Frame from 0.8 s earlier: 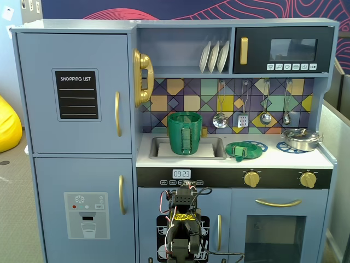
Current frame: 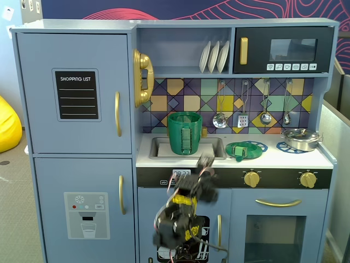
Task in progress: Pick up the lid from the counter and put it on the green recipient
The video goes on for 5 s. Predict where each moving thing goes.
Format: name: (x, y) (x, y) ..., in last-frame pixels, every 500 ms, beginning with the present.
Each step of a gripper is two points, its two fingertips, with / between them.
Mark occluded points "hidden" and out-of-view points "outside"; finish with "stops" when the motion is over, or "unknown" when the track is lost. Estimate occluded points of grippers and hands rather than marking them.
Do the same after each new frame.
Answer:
green round lid: (244, 151) (244, 151) (244, 151) (243, 150) (232, 126) (206, 107) (188, 108) (185, 113) (185, 116) stops
black robot gripper: (213, 181)/(209, 180) (242, 149)/(230, 148) (244, 150)/(234, 149) (243, 150)/(236, 149) (232, 127)/(227, 126) (207, 109)/(201, 109) (191, 109)/(185, 109) (189, 114)/(183, 114) (192, 117)/(182, 117) (192, 130)/(181, 130) (189, 180)/(184, 180)

